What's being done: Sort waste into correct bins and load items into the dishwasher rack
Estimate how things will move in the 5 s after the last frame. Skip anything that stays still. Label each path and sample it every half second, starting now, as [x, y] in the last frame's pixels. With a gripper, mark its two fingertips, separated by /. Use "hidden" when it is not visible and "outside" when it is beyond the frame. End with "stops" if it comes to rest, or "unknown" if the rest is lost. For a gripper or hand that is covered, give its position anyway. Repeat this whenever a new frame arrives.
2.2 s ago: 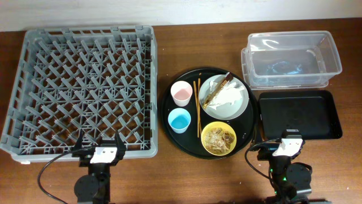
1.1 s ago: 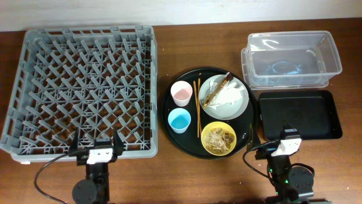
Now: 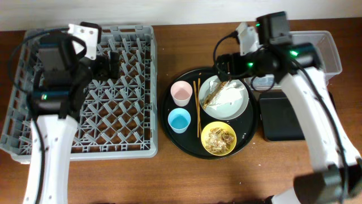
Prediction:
gold foil wrapper: [218, 90] [218, 90] [220, 96] [262, 53] [273, 51] [273, 62] stops
crumpled white napkin: [226, 94] [226, 94] [226, 98] [268, 54] [276, 51] [273, 61] stops
yellow bowl: [218, 138] [218, 138] [218, 138] [218, 138] [218, 138] [218, 138] [218, 138] [226, 129] [236, 117] [287, 96] [272, 95]
food scraps: [219, 141] [219, 141] [219, 141] [219, 141] [219, 141] [219, 141] [219, 141] [226, 131] [236, 119] [290, 105] [290, 112]
robot's left gripper: [85, 50]/[118, 54] [93, 55]/[124, 59] stops
robot's right gripper: [213, 71]/[238, 67] [219, 75]/[242, 86] [219, 96]/[219, 96] [282, 27]/[282, 27] [267, 28]/[291, 41] [204, 109]/[221, 112] [202, 130]/[214, 132] [203, 137]/[206, 138] [220, 114]/[220, 114] [279, 90]/[279, 90] [294, 98]/[294, 98]

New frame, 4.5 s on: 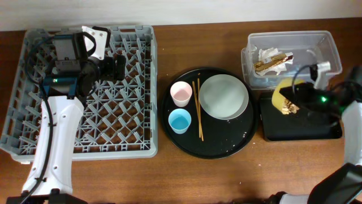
yellow bowl: [287, 96] [272, 95] [256, 94] [241, 110] [229, 133] stops
food scraps: [290, 105] [290, 112] [290, 120] [290, 123] stops
blue cup: [180, 121] [180, 121] [180, 121] [180, 121] [180, 121] [180, 121] [178, 115] [174, 81] [166, 68] [151, 76] [130, 93]
robot's left gripper: [94, 56]/[124, 61] [94, 56]/[124, 61] [94, 57]/[124, 61] [94, 57]/[124, 61] [94, 57]/[124, 61] [94, 57]/[124, 61] [110, 61]/[121, 62] [158, 66]/[159, 71] [166, 70]/[164, 72] [165, 70]/[164, 71] [116, 92]/[135, 89]
robot's right gripper: [279, 90]/[279, 90] [294, 98]/[294, 98] [291, 94]/[291, 94] [214, 130]/[214, 130] [207, 120]/[221, 120] [187, 117]/[194, 117] [187, 122]/[188, 122] [198, 63]/[198, 63] [169, 67]/[169, 67] [166, 70]/[173, 70] [196, 78]/[216, 83]

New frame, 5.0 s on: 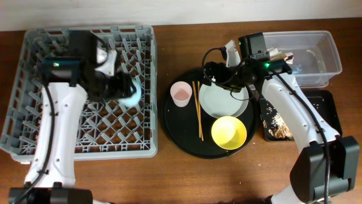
blue cup: [130, 93] [137, 113] [140, 120] stops
pink cup: [182, 93] [182, 93] [183, 95] [190, 78] [189, 64] [180, 59] [167, 60] [152, 62] [143, 77] [139, 89] [140, 91]
robot's left gripper: [116, 92]/[135, 89] [126, 115]/[144, 114] [124, 90]/[152, 88] [133, 74]/[159, 71] [175, 63]/[183, 66] [176, 63]/[181, 65] [177, 57]/[181, 63] [168, 56]/[175, 59] [124, 72]/[143, 74] [126, 86]/[152, 90] [150, 69]/[175, 70]
robot's right gripper: [196, 78]/[216, 83] [198, 81]/[219, 86] [190, 90]/[204, 90] [195, 95]/[195, 95] [198, 64]/[198, 64] [186, 56]/[186, 56] [180, 60]/[180, 60] [178, 61]/[188, 62] [201, 78]/[224, 83] [202, 78]/[225, 83] [221, 100]/[239, 103]

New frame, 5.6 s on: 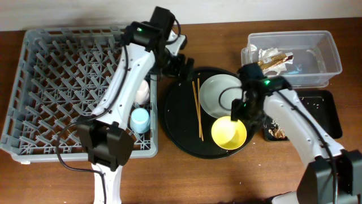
yellow bowl: [229, 133] [229, 133] [221, 133] [170, 66] [117, 47] [123, 44] [123, 43] [132, 54] [136, 58] stops
robot's left gripper: [167, 71]/[193, 75] [203, 120]/[220, 130] [209, 127]/[209, 127] [151, 60]/[151, 60] [110, 48]/[110, 48] [117, 48]/[117, 48] [116, 46]/[116, 46] [131, 49]/[143, 53] [171, 59]/[194, 64] [196, 84]/[211, 88] [201, 84]/[208, 87]
robot's right gripper: [235, 118]/[252, 120] [261, 76]/[283, 85] stops

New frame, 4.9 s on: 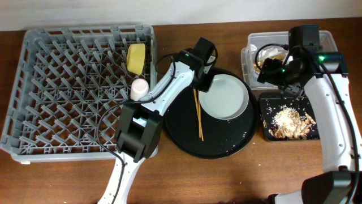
pale grey plate: [224, 97] [216, 85] [209, 73] [205, 66] hidden [101, 43] [108, 46] [110, 48] stops
robot's left gripper: [199, 83]/[208, 86] [204, 87]/[205, 88] [203, 69]/[203, 69] [149, 26]/[149, 26] [82, 20]/[82, 20] [91, 34]/[91, 34] [97, 36]/[108, 39] [174, 56]/[197, 63] [185, 91]/[199, 92] [189, 98]/[198, 98] [195, 96]/[196, 96]

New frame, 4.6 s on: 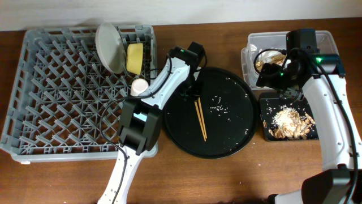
wooden chopstick: [198, 112] [191, 107] [146, 103] [120, 113] [122, 121] stops
wooden chopstick: [201, 109] [207, 108] [210, 108] [210, 108] [210, 108] [208, 108] [195, 101] [145, 75] [117, 98] [116, 104] [116, 106]
robot's left gripper: [188, 99]/[196, 100] [196, 96]/[196, 96] [162, 60]/[162, 60] [113, 85]/[123, 85] [177, 62]/[192, 65] [208, 93]/[215, 95] [209, 99]/[209, 99] [151, 53]/[151, 53] [118, 86]/[118, 86] [112, 79]/[127, 77] [108, 54]/[137, 51]
robot's right gripper: [260, 81]/[285, 90] [259, 79]/[285, 89] [259, 79]/[285, 89] [259, 77]/[285, 86] [258, 77]/[285, 87] [258, 78]/[285, 88] [258, 79]/[285, 89] [258, 80]/[286, 90] [258, 80]/[286, 90] [258, 80]/[285, 90] [293, 95]/[332, 103]

